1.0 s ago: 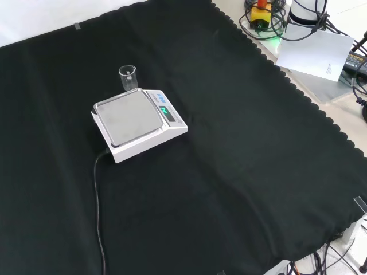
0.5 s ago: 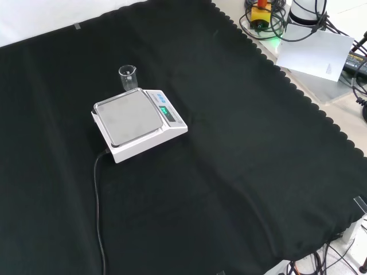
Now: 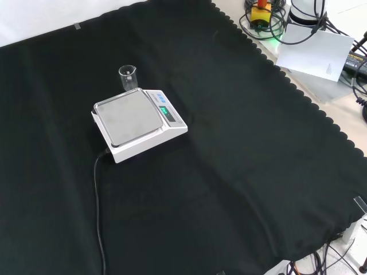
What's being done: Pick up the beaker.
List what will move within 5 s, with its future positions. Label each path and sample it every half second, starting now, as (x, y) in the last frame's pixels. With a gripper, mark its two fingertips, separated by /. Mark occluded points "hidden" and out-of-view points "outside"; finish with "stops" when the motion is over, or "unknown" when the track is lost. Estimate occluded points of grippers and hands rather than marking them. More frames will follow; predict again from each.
small clear glass beaker: (128, 78) (128, 78) (128, 78) (128, 78) (128, 78) (128, 78) (128, 78) (128, 78) (130, 78) (134, 77) (136, 76)
black and white robot gripper: outside (131, 9)/(173, 15) (119, 27)/(157, 31) (109, 36)/(145, 39) (103, 59)/(135, 58) (107, 65)/(137, 64) (103, 69)/(147, 67) (109, 75)/(149, 72) (115, 79)/(150, 75) (120, 80)/(149, 78) (124, 80)/(148, 80)

